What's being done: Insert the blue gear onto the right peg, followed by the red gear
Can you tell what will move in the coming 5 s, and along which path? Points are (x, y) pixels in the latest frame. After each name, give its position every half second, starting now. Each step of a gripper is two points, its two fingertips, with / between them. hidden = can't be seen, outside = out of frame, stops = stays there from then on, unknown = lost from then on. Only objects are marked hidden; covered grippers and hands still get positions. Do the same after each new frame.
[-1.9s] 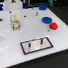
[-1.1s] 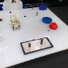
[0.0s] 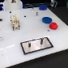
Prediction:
blue gear: (47, 20) (47, 20) (47, 20) (47, 20) (47, 20) (47, 20) (49, 20) (51, 18) (51, 15) (51, 16) (51, 19)
robot gripper: (54, 7)/(66, 8) (49, 18)/(63, 16) (46, 23)/(60, 20) (44, 21)/(57, 19) (41, 20)/(55, 18) (41, 21)/(54, 19) (44, 21)/(54, 20) (45, 19)/(55, 17) (45, 17)/(56, 15) (45, 17)/(57, 15) (44, 21)/(57, 18)

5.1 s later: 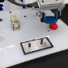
blue gear: (51, 20) (50, 28) (47, 34) (44, 38) (43, 38) (43, 37) (42, 38) (42, 40) (42, 42) (42, 43) (42, 43)
robot gripper: (44, 22)/(57, 19) (42, 30)/(56, 27) (39, 37)/(54, 33) (36, 41)/(51, 38) (36, 41)/(50, 38) (35, 40)/(50, 37) (35, 40)/(50, 38) (35, 42)/(49, 39) (35, 43)/(49, 41) (33, 44)/(51, 41) (34, 38)/(54, 34)

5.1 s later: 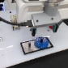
red gear: (54, 26) (54, 26) (54, 26) (54, 26) (54, 26) (54, 26) (54, 26) (54, 26) (56, 23) (57, 19) (54, 18)
robot gripper: (34, 36)/(55, 32) (38, 31)/(57, 27) (43, 25)/(59, 23) (47, 22)/(62, 19) (48, 26)/(63, 23) (47, 29)/(62, 26) (47, 30)/(61, 27) (50, 29)/(59, 27) (52, 26)/(60, 24) (53, 22)/(62, 19) (49, 21)/(59, 18)

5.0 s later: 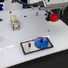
red gear: (54, 18) (52, 22) (51, 30) (48, 36) (45, 38) (45, 38) (44, 38) (44, 38) (44, 37) (44, 36) (44, 36)
robot gripper: (49, 21)/(59, 18) (47, 26)/(57, 24) (45, 34)/(56, 31) (42, 40)/(54, 37) (39, 42)/(50, 40) (39, 42)/(50, 40) (39, 42)/(50, 39) (39, 42)/(50, 39) (39, 41)/(50, 39) (39, 40)/(50, 38) (39, 40)/(50, 38)

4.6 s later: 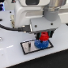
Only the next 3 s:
red gear: (44, 36) (44, 36) (44, 37) (44, 37) (43, 38) (43, 40) (42, 41)
robot gripper: (39, 40)/(50, 38) (39, 40)/(50, 38) (39, 40)/(50, 38) (38, 40)/(49, 38) (38, 42)/(49, 39) (37, 43)/(48, 41) (37, 44)/(48, 42)

